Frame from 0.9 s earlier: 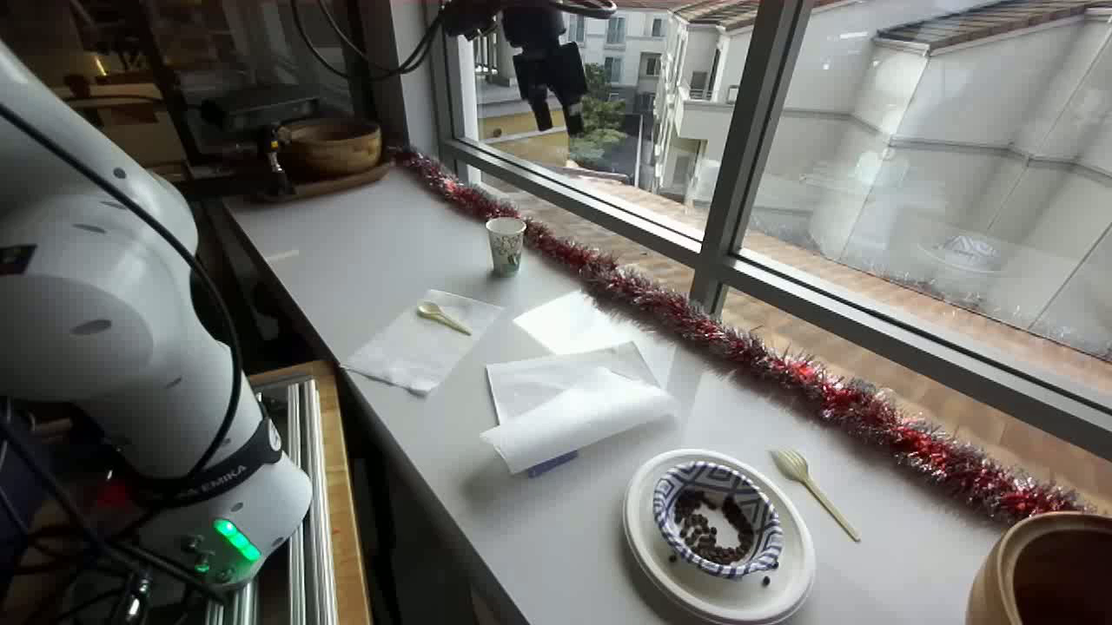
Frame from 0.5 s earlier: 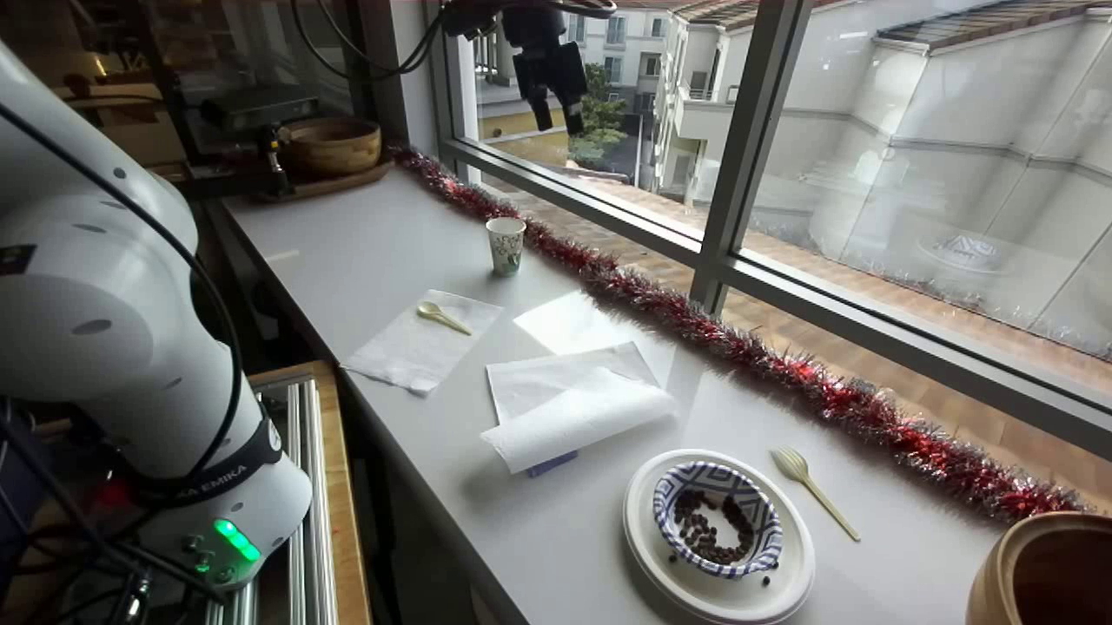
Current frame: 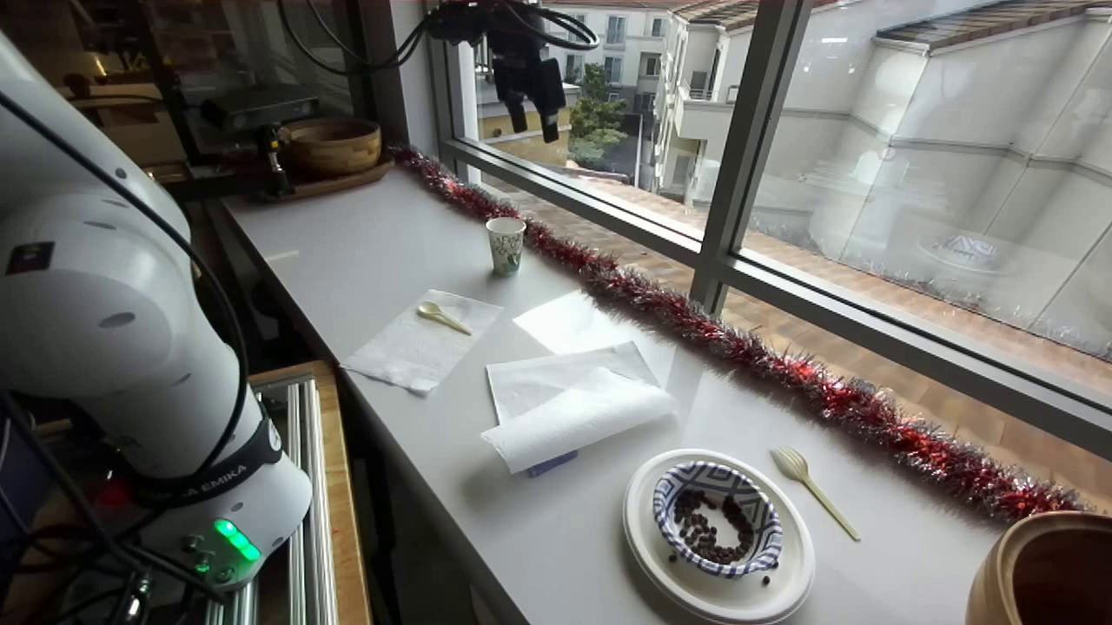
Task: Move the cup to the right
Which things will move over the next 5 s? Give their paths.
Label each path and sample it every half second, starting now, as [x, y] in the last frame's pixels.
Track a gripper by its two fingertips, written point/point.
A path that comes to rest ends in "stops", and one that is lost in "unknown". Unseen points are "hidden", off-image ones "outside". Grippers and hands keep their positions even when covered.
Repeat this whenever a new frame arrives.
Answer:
patterned paper cup: [506, 246] [506, 246] [506, 246] [506, 246] [506, 246] [506, 246] [504, 248] [499, 247] [511, 231] [568, 205] [612, 201]
gripper: [554, 140]/[525, 132] [506, 180]/[481, 161] [512, 219]/[491, 193] [498, 244]/[480, 217] [506, 245]/[488, 217] [508, 251]/[498, 233] [506, 249]/[504, 245] [507, 247]/[506, 245] [521, 227]/[520, 226] [574, 192]/[574, 191] [616, 188]/[616, 187]

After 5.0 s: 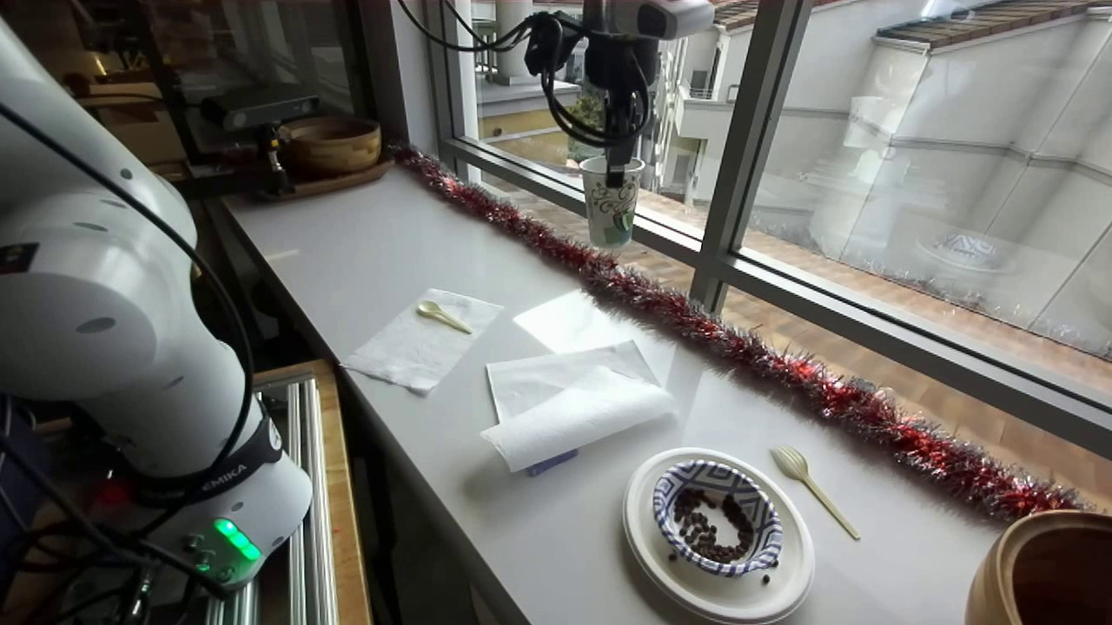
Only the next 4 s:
patterned paper cup: [612, 201] [626, 207] [740, 264] [759, 326] [747, 360] [738, 387] [735, 399] stops
gripper: [616, 188]/[616, 187] [628, 191]/[628, 190] [738, 254]/[739, 253] [755, 324]/[755, 322] [735, 364]/[735, 363] [733, 390]/[734, 389] [729, 403]/[732, 393] [730, 326]/[725, 295] [670, 223]/[650, 196]

